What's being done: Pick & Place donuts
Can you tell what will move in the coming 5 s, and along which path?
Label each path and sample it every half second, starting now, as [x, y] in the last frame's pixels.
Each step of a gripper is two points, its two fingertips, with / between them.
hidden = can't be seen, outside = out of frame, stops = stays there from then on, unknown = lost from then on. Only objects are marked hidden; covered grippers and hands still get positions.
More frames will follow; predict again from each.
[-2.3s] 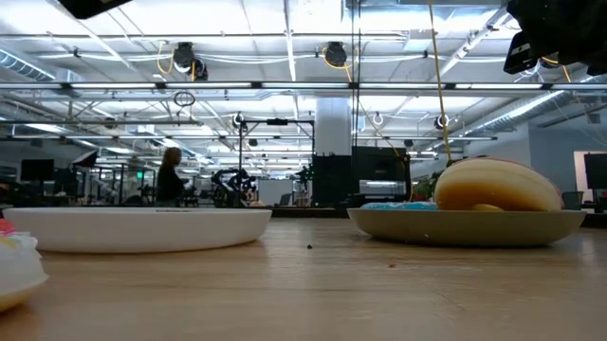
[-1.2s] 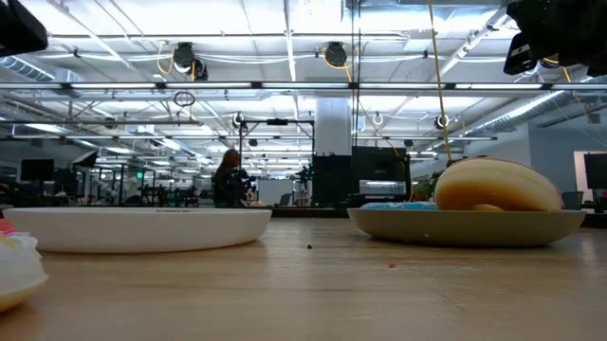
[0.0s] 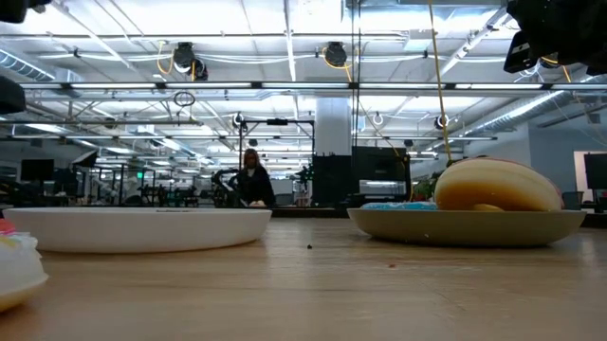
blue frosted donut: hidden hidden hidden [21, 107] [95, 185] [108, 214] [107, 213] [105, 201] [105, 182] [105, 181] [108, 196]
robot's left gripper: outside outside outside [16, 105]/[11, 104] [108, 181]/[108, 181] [119, 214]/[117, 214] [124, 214]/[114, 216] [140, 191]/[115, 194] [136, 177]/[111, 177] [140, 175]/[115, 176] [128, 175]/[118, 174]

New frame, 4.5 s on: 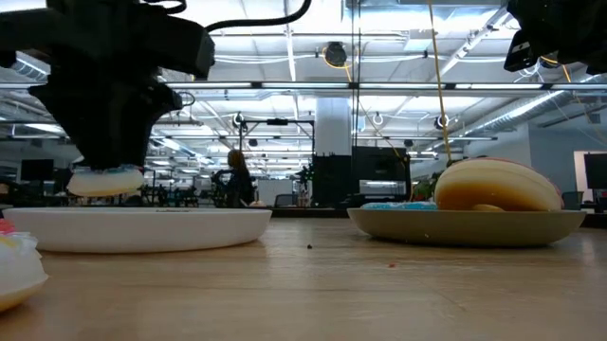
blue frosted donut: [105, 181] [108, 197] [110, 214] [112, 224] stops
robot's left gripper: [138, 175]/[116, 175] [126, 175]/[113, 174] [146, 176]/[108, 173] [146, 88]/[131, 78] [140, 13]/[139, 12] [137, 2]/outside [142, 4]/[140, 1] [154, 9]/[150, 3] [153, 9]/[149, 3] [137, 40]/[129, 30] [69, 97]/[52, 87]

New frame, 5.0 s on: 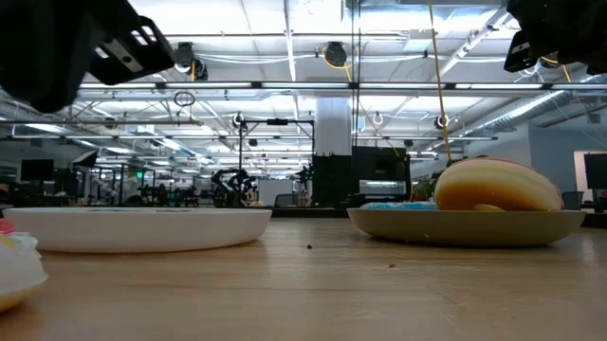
red frosted donut: [2, 239] [2, 239] [2, 239] [3, 231] hidden hidden hidden hidden [33, 19] [87, 10] [178, 84]
robot's left gripper: [69, 97]/[52, 87] outside outside outside outside outside outside outside outside outside [184, 81]/[183, 81]

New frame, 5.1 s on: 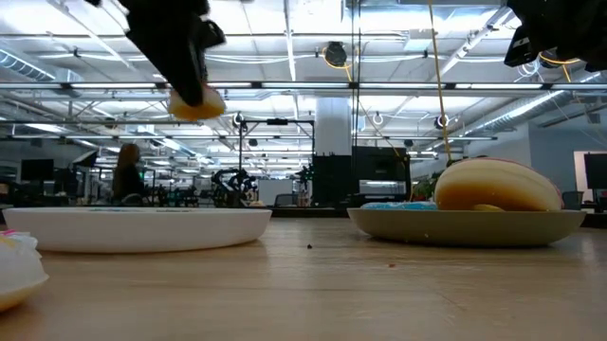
red frosted donut: [197, 103] [211, 207] [205, 224] [212, 222] [217, 221] stops
robot's left gripper: [198, 99]/[197, 99] [211, 199]/[210, 199] [207, 220]/[201, 222] [219, 193]/[201, 195] [189, 90]/[171, 73] [118, 20]/[117, 19] outside [135, 52]/[134, 51] [131, 102]/[130, 101] [132, 101]/[128, 99] [128, 101]/[124, 98]

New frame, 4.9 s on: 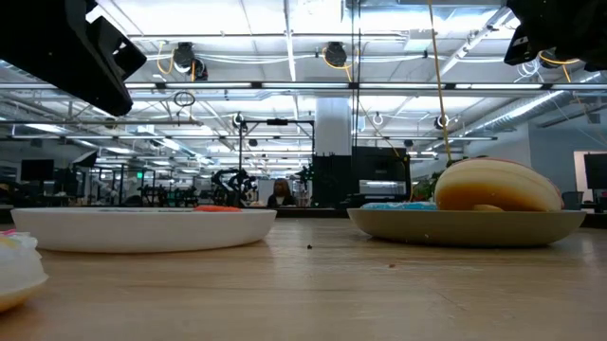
white sprinkled donut: [11, 271] [11, 271] [11, 271] [11, 271] [11, 271] [13, 276] [15, 285] [26, 97] hidden [100, 74] [105, 130]
robot's left gripper: [132, 100]/[129, 99] [118, 47]/[108, 40] [142, 52]/[125, 40] [90, 114]/[54, 104] [89, 182]/outside [65, 247]/outside outside [66, 115]/[58, 114] outside [97, 26]/[95, 25] [127, 130]/[125, 129]

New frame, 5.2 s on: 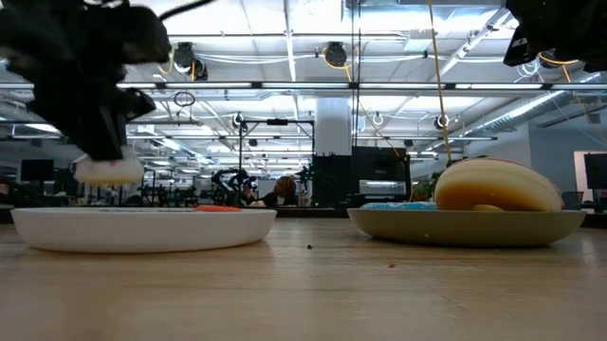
white sprinkled donut: [109, 168] [102, 205] [100, 214] stops
robot's left gripper: [130, 159]/[129, 159] [120, 207]/[120, 207] [131, 205]/[109, 205] [153, 122]/[139, 108] [146, 50]/[145, 50] [139, 3]/[138, 3] [132, 45]/[132, 45] [133, 72]/[133, 72] [135, 82]/[135, 82] [142, 92]/[141, 92] [143, 85]/[142, 85]
robot's right gripper: [505, 5]/[505, 5] [505, 4]/[505, 4] [505, 4]/[505, 4] [505, 4]/[505, 4] [506, 1]/[506, 1] [501, 15]/[501, 15] [484, 32]/[484, 32] stops

